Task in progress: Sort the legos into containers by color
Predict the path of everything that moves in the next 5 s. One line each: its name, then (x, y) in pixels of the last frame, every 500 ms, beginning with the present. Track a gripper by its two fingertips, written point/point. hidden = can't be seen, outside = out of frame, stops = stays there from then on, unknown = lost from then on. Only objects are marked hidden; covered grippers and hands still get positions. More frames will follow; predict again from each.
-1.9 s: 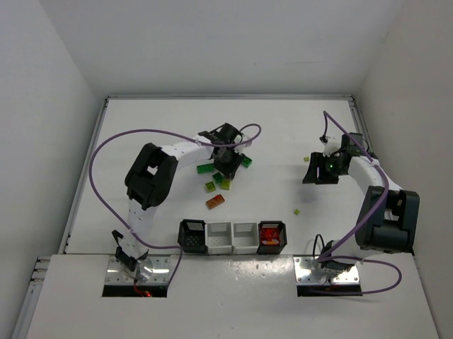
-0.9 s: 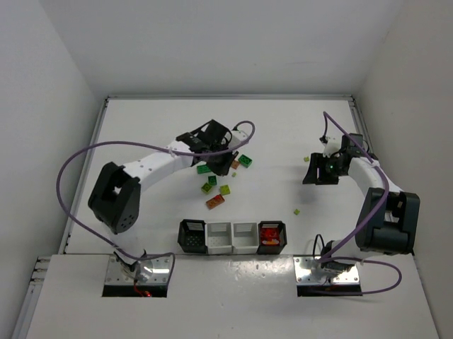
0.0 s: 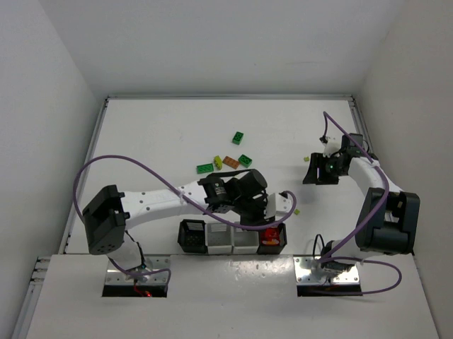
robot's left gripper: (264, 227)/(264, 231) (270, 229)/(270, 233) (269, 207)/(273, 228) (209, 134)/(229, 146) (179, 134)/(201, 140) (178, 136)/(199, 142) (175, 137)/(197, 143) (172, 138)/(194, 143) (168, 137)/(190, 140) stops
robot's right gripper: (304, 182)/(315, 183) (304, 182)/(315, 183) (305, 182)/(315, 183) (302, 197)/(310, 194) (296, 210)/(302, 203) (294, 213)/(300, 206) (297, 211)/(298, 209) (269, 166)/(271, 163) (241, 214)/(241, 212) (241, 228)/(241, 225) (242, 229)/(243, 219)

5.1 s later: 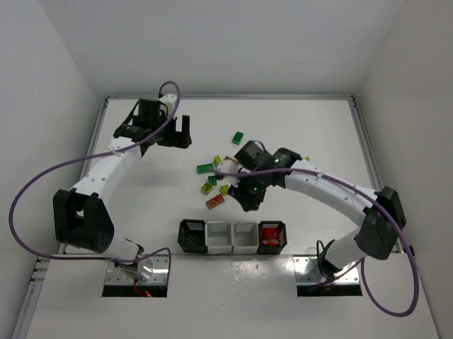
tiny lime brick: (306, 159) (306, 159) (306, 159) (306, 159) hidden hidden hidden hidden (245, 242) stops
robot's left gripper: (169, 138)/(191, 141) (170, 139)/(192, 143) (170, 139)/(191, 143) (170, 139)/(191, 143) (170, 140)/(191, 145) (175, 146)/(194, 153) (182, 156)/(199, 164) (187, 158)/(204, 166) (197, 157)/(214, 166) (210, 156)/(226, 164) (214, 161)/(226, 168)
robot's right gripper: (245, 208)/(248, 201) (293, 157)/(304, 153) (299, 159)/(311, 156) (303, 163)/(309, 162) (305, 160)/(307, 160) (287, 159)/(289, 158) (250, 208)/(250, 205) (249, 232)/(249, 229) (249, 236)/(248, 225) (249, 217)/(251, 207) (255, 205)/(259, 195)

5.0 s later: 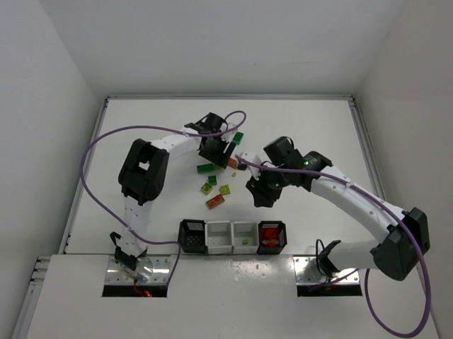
long lime brick: (218, 162) (218, 162) hidden hidden hidden hidden (241, 242) stops
robot's left gripper: (214, 161)/(226, 168) (216, 160)/(224, 165) (211, 154)/(219, 160) (238, 190)/(241, 201) (246, 229)/(245, 242) (247, 225)/(246, 239) (248, 205)/(251, 225) (229, 182)/(240, 194) (221, 182)/(230, 196) (221, 188)/(228, 200) (225, 190)/(228, 196)
robot's right gripper: (255, 205)/(259, 195) (256, 202)/(260, 192) (265, 185)/(272, 178) (283, 171)/(294, 169) (283, 172)/(293, 170) (281, 174)/(292, 172) (281, 174)/(291, 172) stops

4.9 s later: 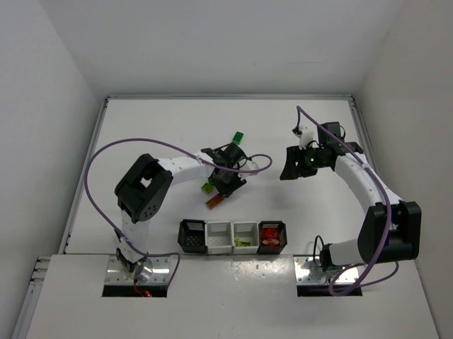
square lime brick: (207, 188) (207, 188) hidden hidden (207, 188) (207, 188) hidden hidden hidden (187, 153) (186, 153)
robot's left gripper: (225, 190)/(228, 196) (234, 173)/(238, 179) (248, 232)/(247, 241) (246, 228)/(245, 244) (228, 178)/(236, 192) (192, 182)/(204, 190) (201, 188)/(212, 196) (206, 188)/(212, 191) (191, 174)/(197, 176) (183, 154)/(189, 157) (182, 154)/(188, 156)
robot's right gripper: (281, 178)/(291, 176) (281, 178)/(291, 176) (280, 179)/(290, 177) (280, 179)/(290, 177) (270, 185)/(278, 181) (245, 178)/(253, 173) (249, 183)/(261, 176) (249, 179)/(262, 173) (248, 178)/(253, 175) (229, 179)/(235, 174) (232, 180)/(238, 174)

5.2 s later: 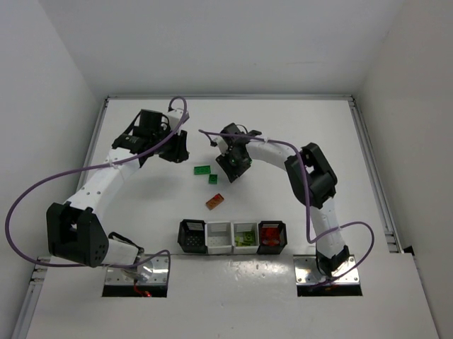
square lime brick: (186, 153) (186, 153) (186, 153) (186, 153) (185, 150) (186, 147) (187, 145) (194, 152) (218, 184) (234, 211) (238, 222)
robot's left gripper: (182, 154)/(188, 156) (182, 154)/(188, 156) (182, 154)/(188, 156) (182, 153)/(188, 156) (180, 152)/(186, 154) (180, 146)/(187, 149) (181, 145)/(188, 148) (185, 147)/(191, 150) (213, 183)/(217, 189) (240, 218)/(242, 226) (243, 220)/(245, 232)
robot's right gripper: (232, 181)/(238, 175) (229, 178)/(236, 173) (230, 177)/(236, 172) (232, 175)/(235, 173) (240, 180)/(242, 178) (250, 200)/(251, 197) (249, 231)/(248, 228) (249, 232)/(249, 223) (290, 163)/(299, 159) (317, 160)/(328, 161) (312, 163)/(322, 164)

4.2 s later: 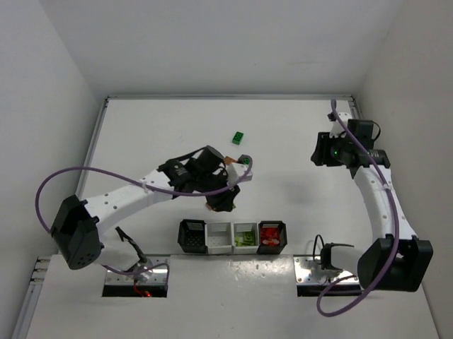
square lime brick: (232, 206) (236, 216) (240, 227) (243, 236) stops
dark green brick: (245, 160) (245, 160) (245, 160) (245, 160) (245, 160) (245, 160) (247, 161) (272, 171) (278, 171) (274, 174) (258, 189)
robot's left gripper: (229, 203)/(232, 210) (243, 226)/(244, 234) (251, 210)/(253, 224) (197, 141)/(214, 149) (173, 142)/(192, 148) (176, 146)/(194, 152) (177, 141)/(195, 147) (204, 132)/(220, 137) (234, 131)/(249, 137) (232, 138)/(244, 143) (236, 139)/(242, 141)
robot's right gripper: (312, 158)/(322, 157) (314, 161)/(325, 162) (309, 165)/(319, 165) (270, 149)/(281, 145) (248, 153)/(259, 147) (243, 164)/(255, 153) (244, 163)/(248, 159) (268, 176)/(273, 172) (275, 170)/(280, 166) (268, 170)/(272, 166) (252, 186)/(254, 181)

